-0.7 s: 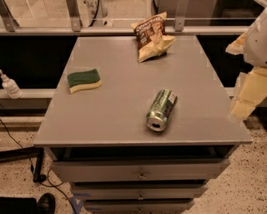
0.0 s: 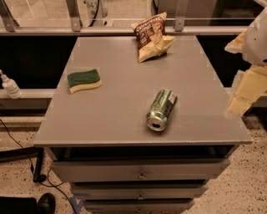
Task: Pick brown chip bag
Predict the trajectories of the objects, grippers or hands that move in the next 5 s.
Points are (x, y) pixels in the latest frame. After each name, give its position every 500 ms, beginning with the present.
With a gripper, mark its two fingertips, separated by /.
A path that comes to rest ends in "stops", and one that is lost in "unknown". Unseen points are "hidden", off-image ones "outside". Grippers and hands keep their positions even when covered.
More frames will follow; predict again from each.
robot gripper: (229, 115)/(227, 49) (213, 104)/(218, 46) (197, 94)/(208, 43) (183, 84)/(198, 39) (169, 75)/(189, 36) (165, 73)/(188, 35) (159, 62)/(185, 29) (153, 52)/(180, 25) (146, 50)/(173, 27) (142, 51)/(166, 29) (142, 52)/(163, 32)

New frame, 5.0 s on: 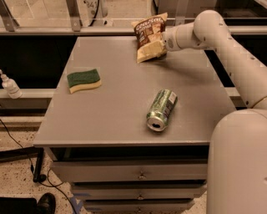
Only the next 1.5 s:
brown chip bag: (152, 38) (152, 36) (154, 35) (156, 20)
robot gripper: (142, 52)/(163, 32) (147, 47)/(160, 35) (151, 41)/(159, 32) (154, 24)/(163, 15)

